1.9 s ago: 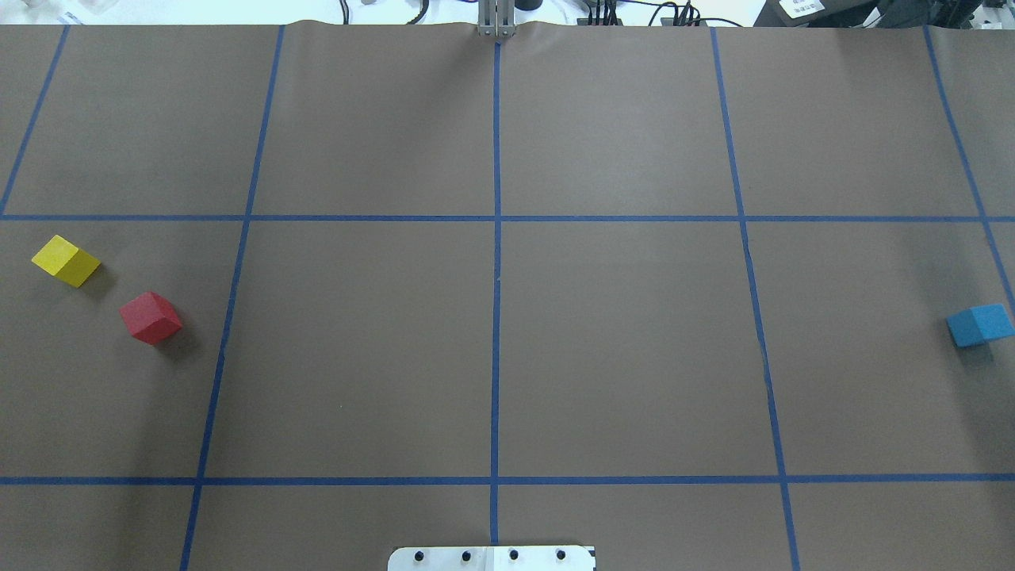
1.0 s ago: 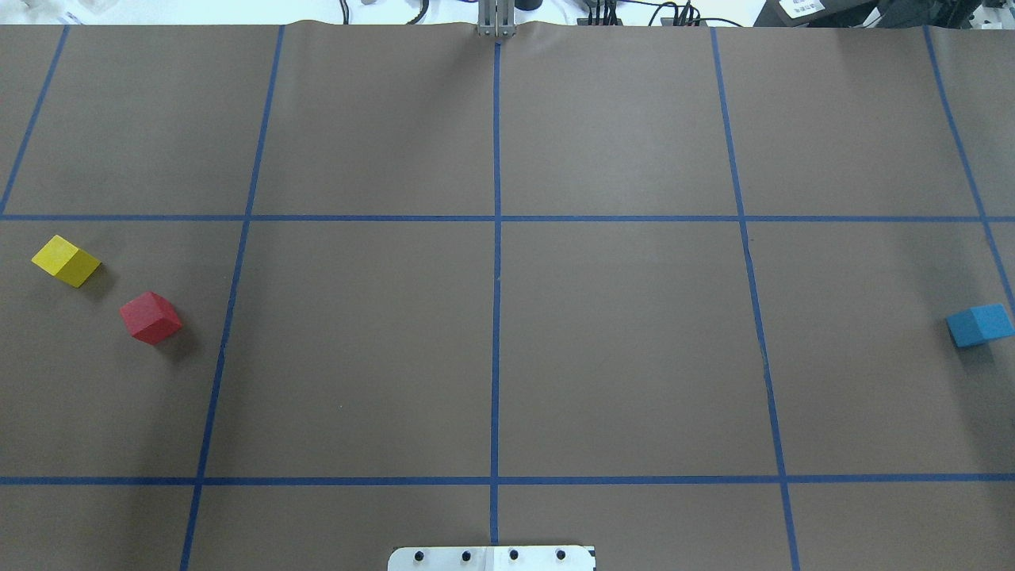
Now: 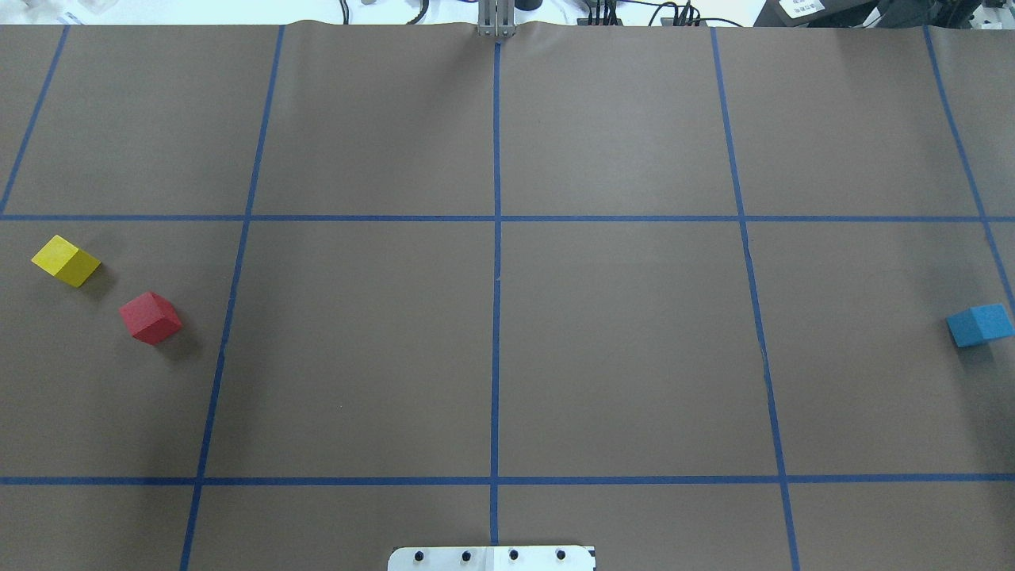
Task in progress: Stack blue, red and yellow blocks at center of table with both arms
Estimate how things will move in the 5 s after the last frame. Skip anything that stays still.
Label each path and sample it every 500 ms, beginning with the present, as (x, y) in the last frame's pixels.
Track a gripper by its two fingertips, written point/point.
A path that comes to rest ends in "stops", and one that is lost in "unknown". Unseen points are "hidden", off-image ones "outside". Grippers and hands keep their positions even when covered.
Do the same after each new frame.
blue block: (980, 325) (980, 325) (980, 325) (980, 325) (972, 317) (907, 267) (807, 250) (699, 245) (590, 241) (509, 255) (496, 269)
robot's right gripper: outside outside (975, 317)/outside (947, 334)/(1000, 325) (944, 333)/(974, 325) (883, 284)/(910, 276) (768, 238)/(793, 228) (661, 232)/(687, 224) (561, 237)/(593, 236) (485, 261)/(518, 262) (472, 276)/(505, 277)

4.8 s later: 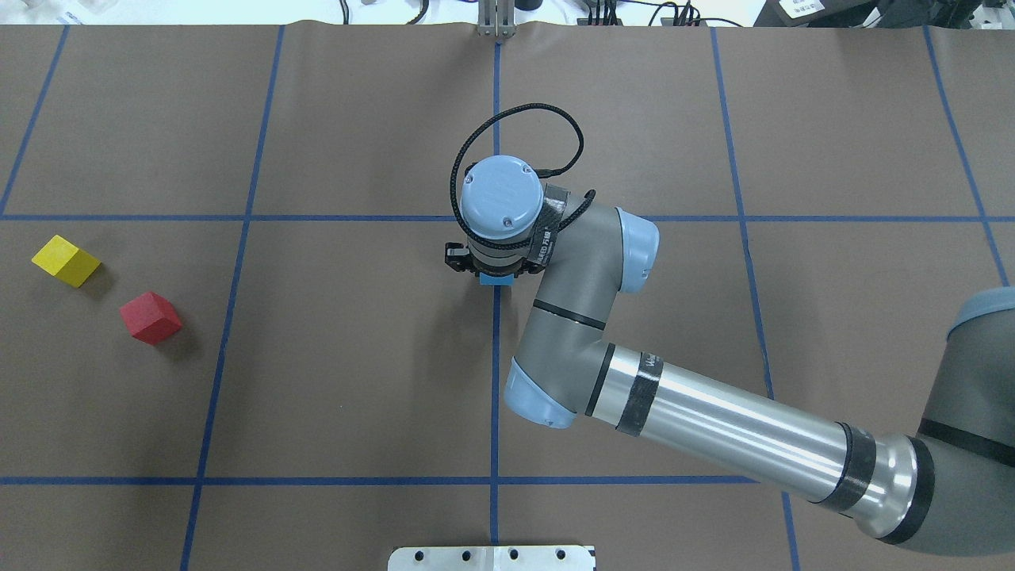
red block: (152, 317) (152, 317) (152, 317) (152, 317) (152, 317) (152, 317) (152, 317) (156, 321) (163, 326) (201, 308) (275, 264)
robot's left gripper: outside outside outside outside outside (56, 240)/(98, 270) (131, 277)/(168, 311) (151, 305)/(185, 341) (163, 319)/(185, 342) (175, 310)/(196, 330) (259, 257)/(289, 271)
robot's right gripper: (474, 272)/(508, 273) (466, 280)/(507, 282) (469, 232)/(528, 237) (591, 121)/(652, 123) (825, 81)/(883, 67) outside outside outside outside outside outside

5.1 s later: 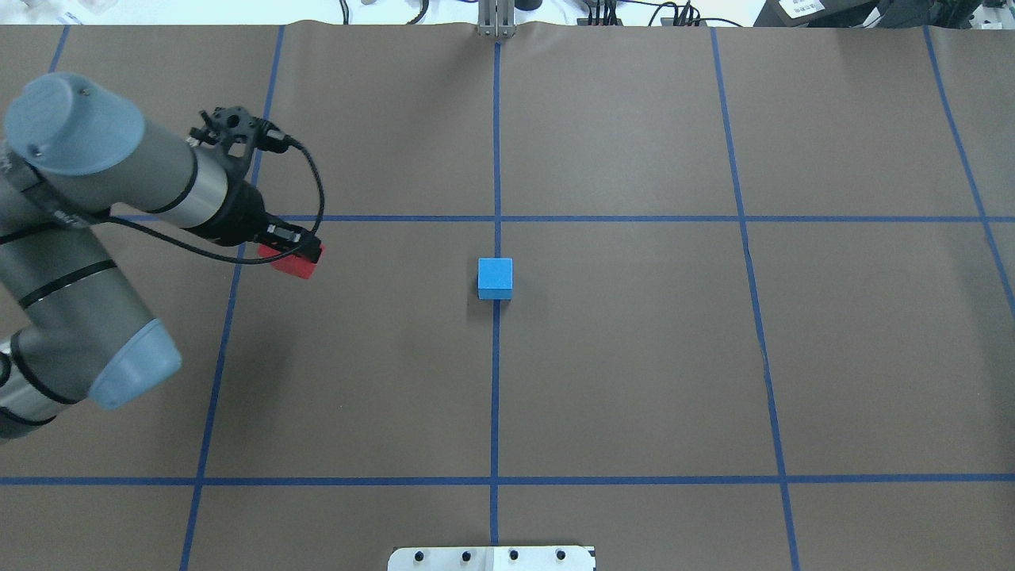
red block: (290, 255) (418, 245) (485, 257) (487, 261) stops
robot's left gripper: (284, 248)/(315, 259) (415, 237)/(452, 241) (472, 255)/(508, 257) (473, 262)/(509, 264) (475, 264)/(511, 267) (476, 265)/(511, 267) (479, 266)/(514, 267) (482, 264)/(517, 265) (480, 266)/(514, 267) (473, 264)/(525, 266) (460, 246)/(523, 253)

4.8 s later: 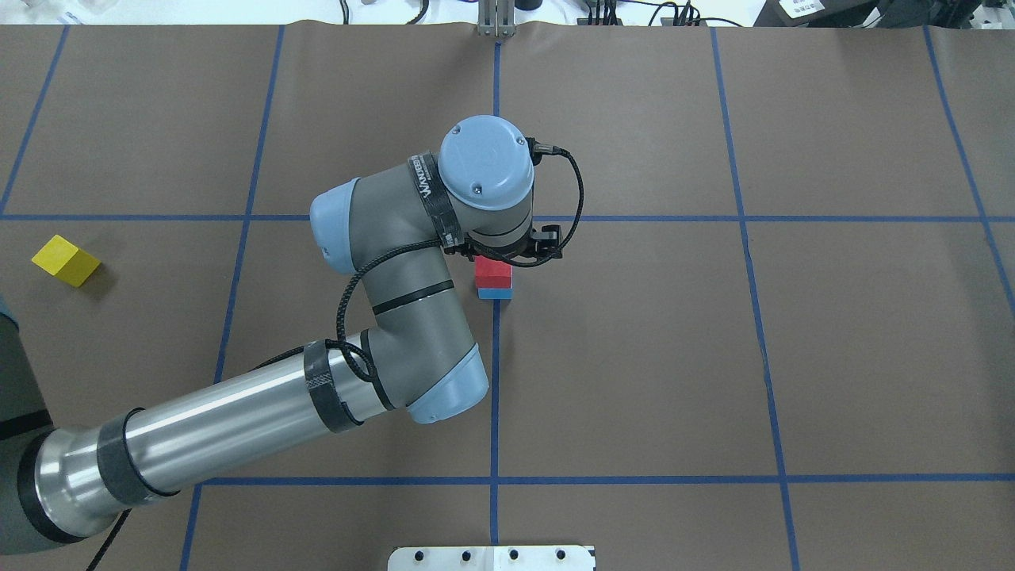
yellow block: (67, 260) hidden hidden (67, 260) (67, 260) (67, 260) (67, 260) (67, 260) (73, 256) (97, 241) (219, 239)
robot's left gripper: (475, 256)/(536, 260) (368, 220)/(430, 236) (154, 189)/(209, 218) (33, 220)/(83, 252) (23, 243)/(70, 271) (27, 247)/(73, 272) (29, 246)/(76, 271) (41, 244)/(87, 268) (66, 248)/(94, 264) (97, 235)/(123, 248) (177, 186)/(208, 194)

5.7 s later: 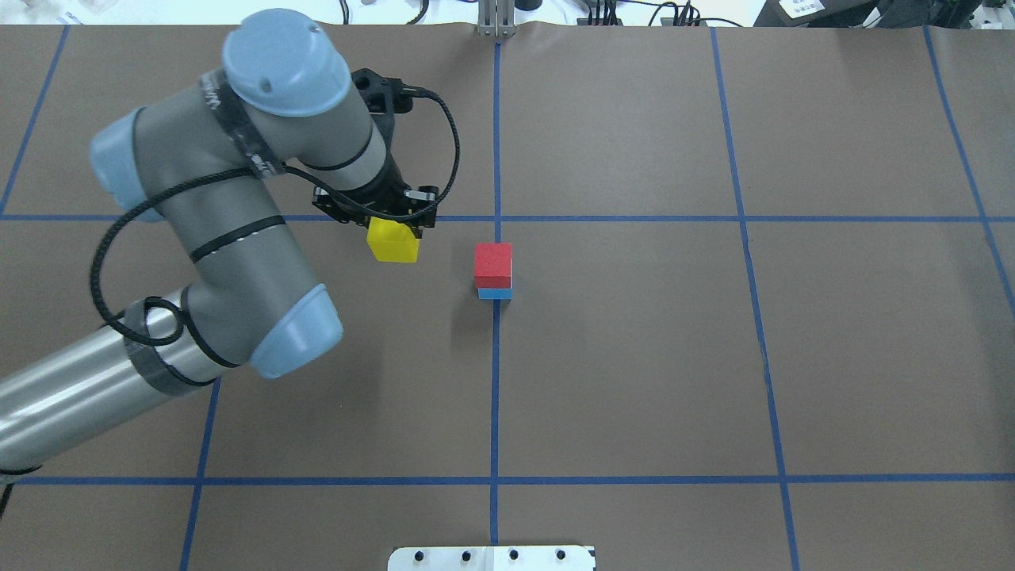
yellow block: (393, 238) (425, 243) (456, 248) (487, 254) stops
robot's left gripper: (383, 229)/(420, 232) (469, 253)/(506, 253) (472, 253)/(509, 253) (473, 249)/(510, 249) (479, 249)/(515, 250) (479, 251)/(515, 252) (478, 251)/(514, 252) (467, 246)/(531, 248) (435, 204)/(506, 209) (220, 135)/(299, 156) outside

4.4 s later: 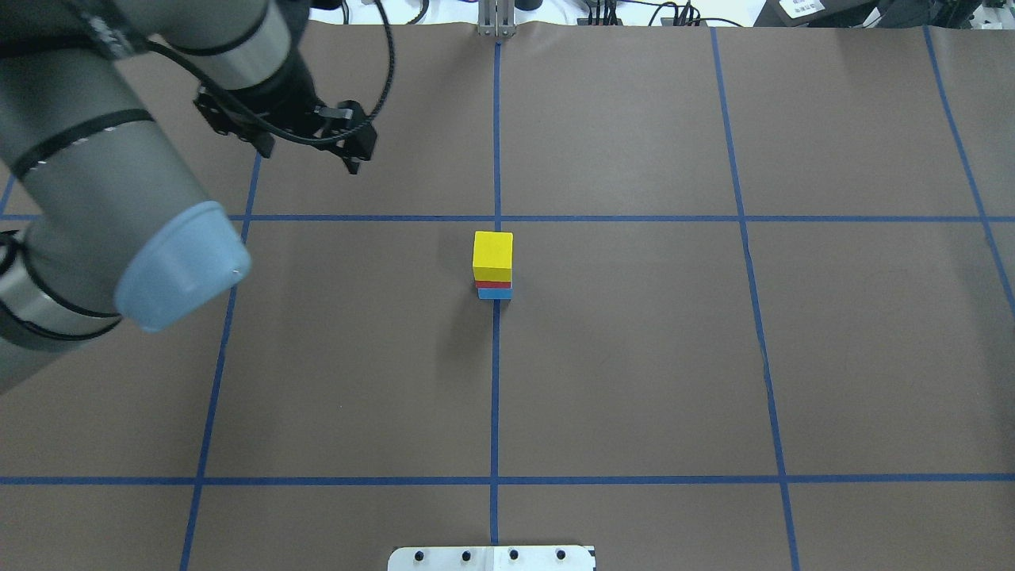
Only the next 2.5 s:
robot's left gripper: (266, 148)/(345, 165) outside/(48, 122) outside outside outside outside

